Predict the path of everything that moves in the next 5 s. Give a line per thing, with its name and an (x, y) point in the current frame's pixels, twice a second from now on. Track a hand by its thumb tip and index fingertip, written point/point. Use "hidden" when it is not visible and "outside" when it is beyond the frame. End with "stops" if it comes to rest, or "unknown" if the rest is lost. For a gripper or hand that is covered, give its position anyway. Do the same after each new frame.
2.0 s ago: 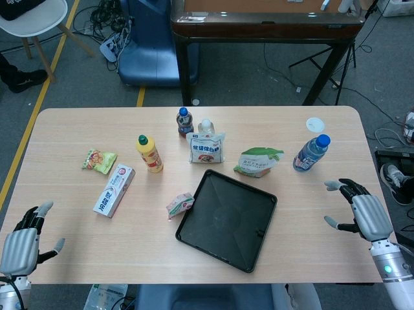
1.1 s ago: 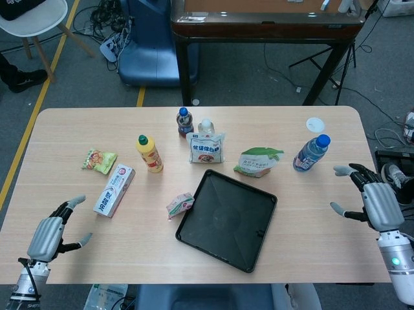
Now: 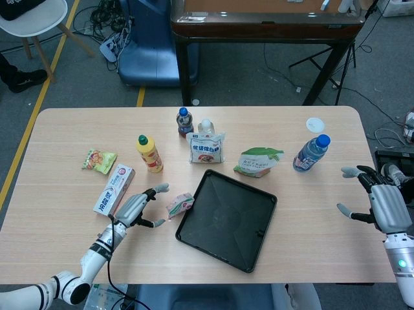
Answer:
pink and green snack packet: (180, 205) (180, 205) (180, 205) (179, 205) (178, 205) (171, 204) (171, 202) (187, 213) (185, 211) (182, 209) (181, 210)
left robot hand: (164, 220)/(168, 185) (174, 216)/(178, 184) (182, 214)/(184, 183) (183, 212)/(187, 186) (180, 211)/(187, 189) (170, 210)/(181, 191) (168, 204)/(182, 188) (187, 210)/(198, 196) (185, 207)/(200, 195) stops
right robot hand: (338, 205)/(342, 169) (341, 206)/(345, 170) (344, 207)/(349, 171) (346, 207)/(351, 172) (346, 207)/(351, 172) (344, 206)/(349, 171) (341, 207)/(345, 172) stops

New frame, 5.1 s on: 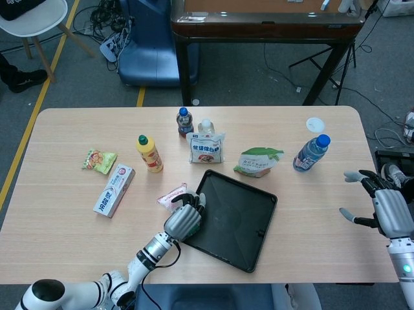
left robot hand: (184, 207)/(202, 194) (181, 206)/(204, 192) (180, 206)/(203, 191) (181, 207)/(200, 187) (181, 208)/(193, 181) (176, 211)/(186, 178) (177, 212)/(186, 179) (183, 212)/(188, 176) (185, 213)/(190, 176) (188, 213)/(192, 178) (182, 215)/(187, 177)

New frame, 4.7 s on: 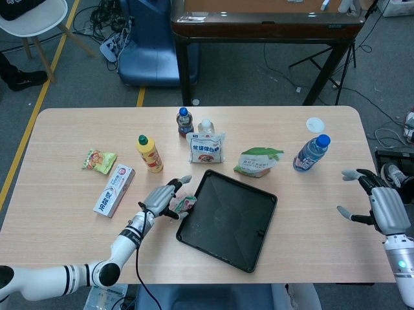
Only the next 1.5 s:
left robot hand: (188, 213)/(191, 177) (178, 216)/(184, 177) (158, 207)/(159, 166) (103, 206)/(97, 165)

